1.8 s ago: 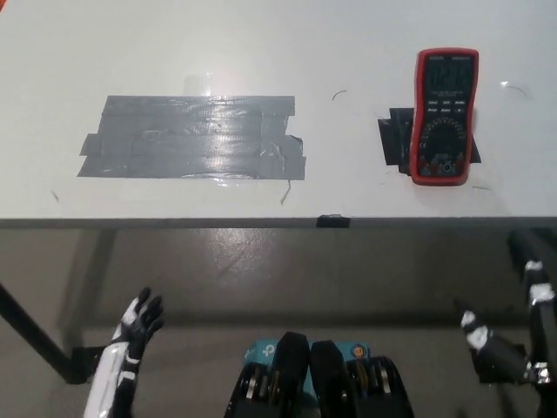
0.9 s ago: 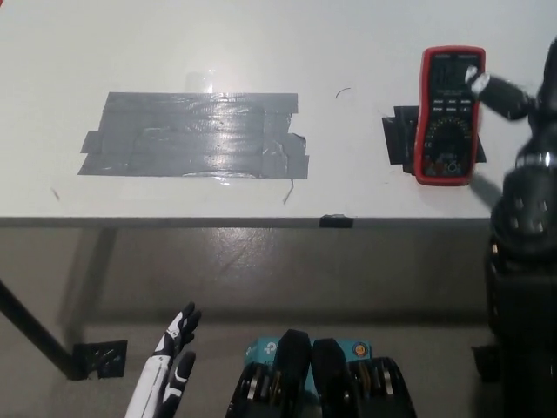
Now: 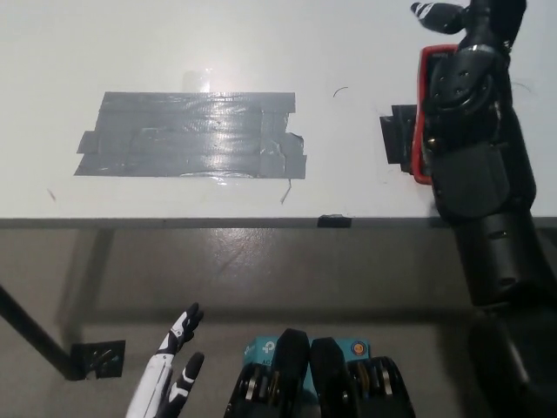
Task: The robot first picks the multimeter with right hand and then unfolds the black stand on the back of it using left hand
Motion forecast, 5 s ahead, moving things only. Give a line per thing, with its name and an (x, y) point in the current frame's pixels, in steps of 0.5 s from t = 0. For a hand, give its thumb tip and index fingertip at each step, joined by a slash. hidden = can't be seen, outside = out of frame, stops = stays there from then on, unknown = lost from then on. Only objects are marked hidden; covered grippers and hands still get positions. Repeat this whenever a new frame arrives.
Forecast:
red multimeter with black stand: (447, 114) (447, 114) (447, 114) (447, 114) (447, 114) (447, 114) (446, 115) (447, 115) (452, 116) (449, 116) (436, 102)
left hand: (200, 353)/(196, 304) (200, 353)/(196, 304) (200, 354)/(196, 305) (202, 356)/(197, 305) (203, 356)/(197, 305) (204, 356)/(196, 305) (204, 356)/(195, 305) (203, 352)/(194, 300) (202, 342)/(193, 289) (200, 333)/(191, 279) (198, 328)/(189, 273)
right hand: (412, 7)/(492, 0) (399, 42)/(474, 0) (400, 78)/(471, 10) (401, 85)/(472, 16) (406, 79)/(475, 18) (410, 74)/(477, 20) (409, 74)/(475, 22) (412, 72)/(473, 26) (421, 67)/(476, 34) (428, 59)/(477, 46) (434, 42)/(478, 44)

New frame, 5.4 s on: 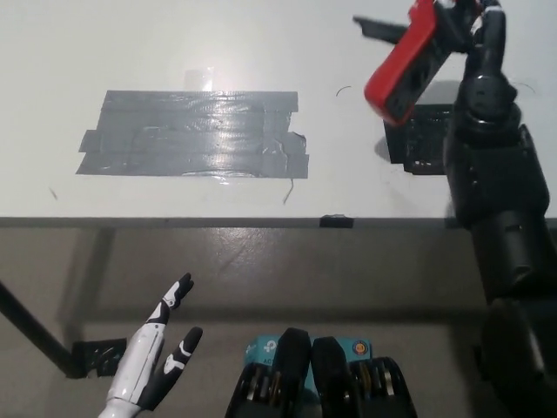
red multimeter with black stand: (419, 54) (428, 81) (402, 146) (377, 167) (383, 196) (399, 233) (412, 262) (415, 264) (419, 254) (425, 247) (431, 238)
left hand: (198, 328)/(189, 273) (198, 321)/(189, 254) (210, 281)/(204, 188) (231, 243)/(230, 113) (228, 255)/(233, 77) (198, 269)/(204, 51) (206, 286)/(219, 61) (244, 339)/(289, 101) (267, 392)/(345, 129) (272, 410)/(354, 136) (276, 416)/(353, 170)
right hand: (438, 0)/(480, 0) (472, 30)/(492, 37) (458, 93)/(458, 99) (440, 112)/(427, 113) (450, 116)/(404, 105) (472, 132)/(390, 112) (491, 146)/(395, 115) (499, 145)/(400, 102) (507, 136)/(406, 89) (516, 130)/(418, 81) (525, 121)/(426, 76)

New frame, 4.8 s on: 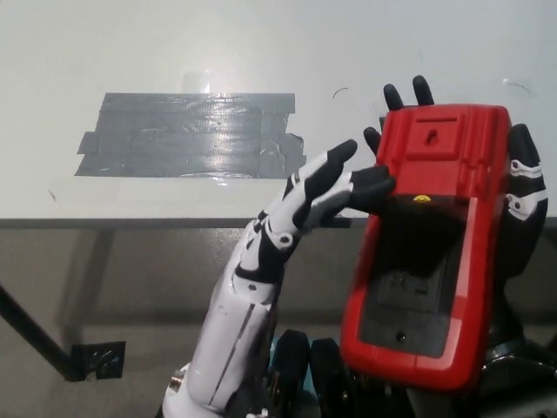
red multimeter with black stand: (426, 245) (438, 227) (448, 199) (474, 175) (487, 84) (469, 109) (465, 121) (459, 94) (423, 86) (408, 83) (408, 83)
left hand: (274, 416)/(353, 143) (278, 416)/(352, 211) (278, 416)/(353, 220) (265, 416)/(345, 240) (218, 416)/(258, 266) (214, 416)/(247, 274) (210, 416)/(219, 281) (209, 416)/(193, 293) (204, 412)/(180, 288) (206, 384)/(179, 256) (213, 337)/(189, 214)
right hand: (519, 125)/(419, 77) (534, 113)/(436, 74) (548, 84)/(447, 53) (555, 68)/(472, 37) (555, 0)/(494, 0) (524, 39)/(499, 56) (486, 55)/(509, 71) (462, 50)/(501, 45) (417, 105)/(454, 67) (395, 82)/(429, 19) (370, 123)/(413, 60)

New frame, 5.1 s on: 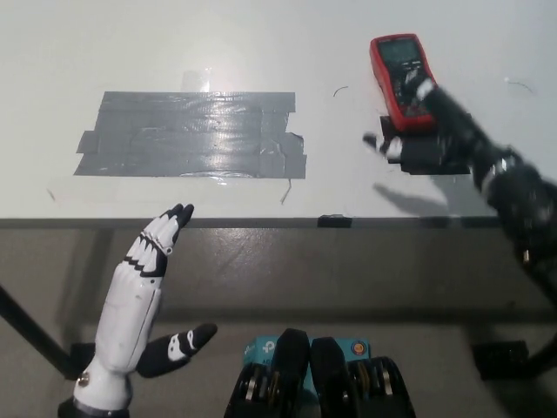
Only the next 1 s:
left hand: (215, 327)/(191, 206) (192, 295)/(178, 199) (161, 309)/(154, 242)
right hand: (365, 138)/(409, 75) (376, 243)/(403, 169) (397, 294)/(452, 208)

